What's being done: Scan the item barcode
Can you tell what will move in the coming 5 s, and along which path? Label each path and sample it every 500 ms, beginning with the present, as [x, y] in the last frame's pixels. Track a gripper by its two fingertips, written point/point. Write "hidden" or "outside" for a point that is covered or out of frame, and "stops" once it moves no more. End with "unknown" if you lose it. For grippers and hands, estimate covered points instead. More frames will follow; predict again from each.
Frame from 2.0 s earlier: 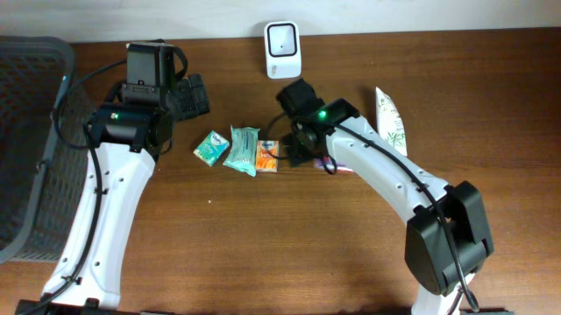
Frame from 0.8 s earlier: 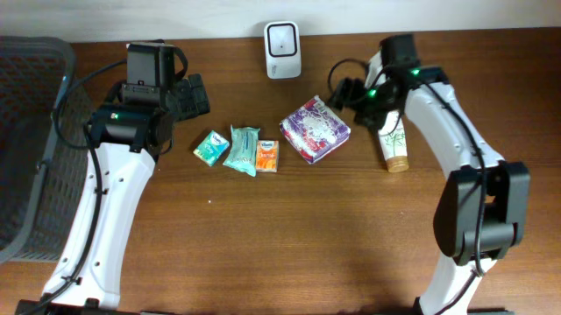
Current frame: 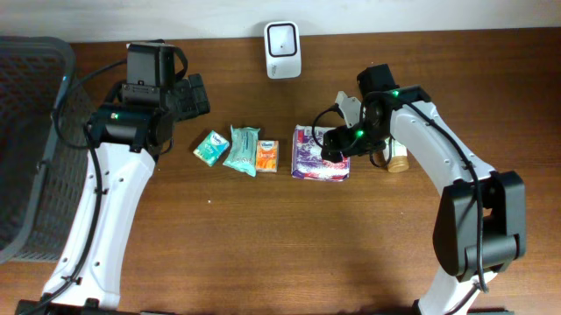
purple and red packet: [321, 153] [321, 153] [319, 154] [316, 127] [313, 100] [310, 73] [368, 123] [349, 143] [315, 155] [294, 74] [273, 34]
robot's right gripper: [324, 155]/[351, 149] [334, 139]/[368, 149] [332, 163]/[345, 167] [320, 159]/[320, 159] [339, 85]/[339, 85] [330, 85]/[331, 85] [387, 130]/[388, 130] [337, 156]/[360, 147] [326, 135]/[361, 136] [312, 104]/[312, 104] [280, 38]/[281, 38]

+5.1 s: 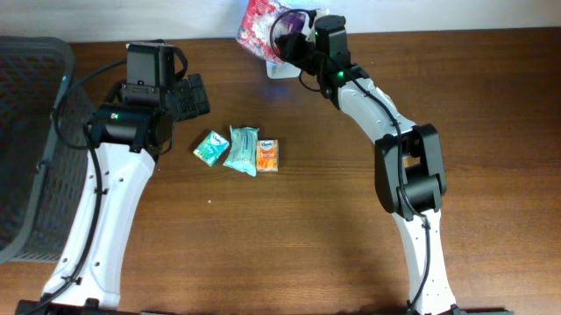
purple and red packet: [269, 29] [391, 31] [536, 86] [532, 117] stops
white tube with gold cap: [392, 130] [392, 130] [392, 130] [392, 130] [392, 130] [392, 130] [393, 130] [367, 120] [310, 99] [300, 97] [339, 124]
robot's right gripper: [279, 43]/[279, 43] [372, 27]/[372, 27] [550, 104]/[550, 108] [504, 79]/[520, 98] [361, 121]/[401, 116] [352, 128]/[390, 125] [378, 141]/[412, 136] [389, 138]/[395, 137] [304, 107]/[305, 107] [279, 98]/[279, 98] [349, 124]/[349, 124]

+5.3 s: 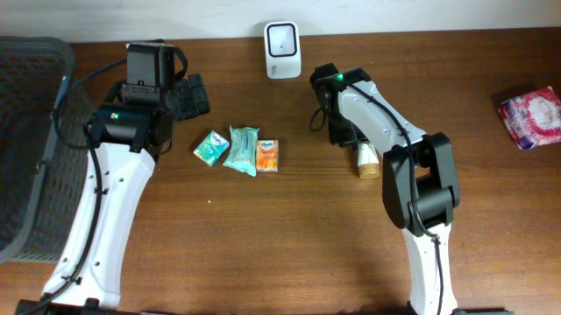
white tube with gold cap: [362, 140] [346, 140] [339, 138] [293, 48] [349, 37] [470, 96] [547, 166] [545, 171] stops
robot's right gripper: [354, 143]/[366, 141] [330, 119]/[368, 119] [336, 138]/[345, 139] [290, 18]/[290, 18] [286, 15]/[287, 15] [502, 93]/[502, 94] [555, 150]/[559, 161] [424, 97]/[453, 125] [316, 108]/[353, 118] [262, 147]/[285, 149] [265, 155]/[278, 157]

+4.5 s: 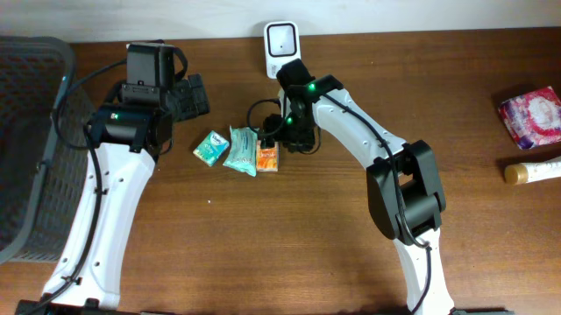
small orange tissue pack: [267, 156] [267, 156] [277, 145] [292, 126] [302, 108] [287, 111] [309, 51] hidden hidden hidden [508, 153]
robot's right gripper: [262, 147]/[285, 149] [265, 155]/[278, 157] [277, 165]/[277, 165] [300, 123]/[300, 123] [305, 110]/[305, 110] [297, 109]/[297, 109] [314, 73]/[314, 73] [300, 3]/[300, 3] [293, 32]/[293, 32] [516, 112]/[516, 112] [420, 86]/[450, 115]

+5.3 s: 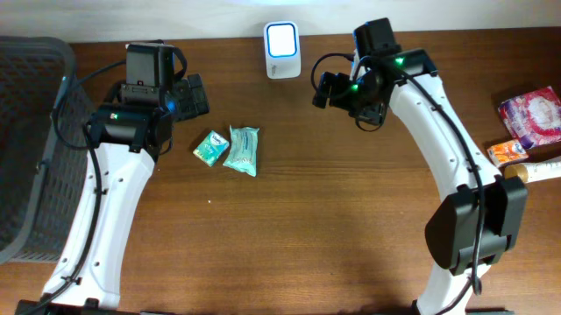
mint green wipes pouch: [243, 151] [243, 151] [268, 153] [310, 157] [320, 158] [309, 153] [292, 146] [306, 145] [329, 144] [344, 143] [325, 145]
robot's right gripper: [315, 101]/[352, 113] [248, 125]/[278, 132] [291, 159]/[311, 163] [311, 149]/[337, 155] [316, 157]/[328, 160] [305, 134]/[310, 136] [313, 131]/[332, 136] [276, 142]/[300, 143] [301, 126]/[303, 126] [363, 121]/[387, 134] [347, 144]/[347, 144]

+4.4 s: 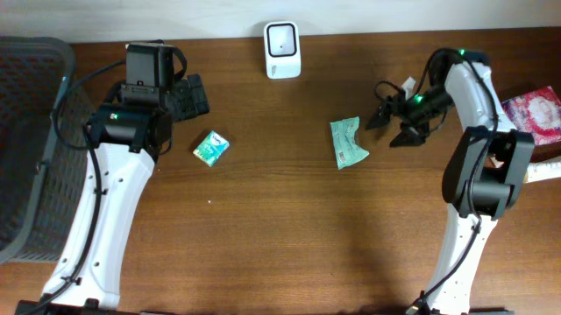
mint green wipes pouch: [348, 143] [329, 145] [310, 147] [291, 150] [293, 148] [293, 148] [272, 91] [287, 103] [323, 147] [310, 147] [310, 147]
robot's right gripper: [366, 130]/[387, 145] [346, 141]/[346, 141] [344, 144]/[344, 144] [292, 142]/[292, 142] [305, 145]/[311, 145] [285, 147]/[298, 149] [274, 95]/[274, 95] [289, 107]/[289, 107] [297, 146]/[315, 142] [311, 134]/[348, 136] [303, 133]/[339, 134]

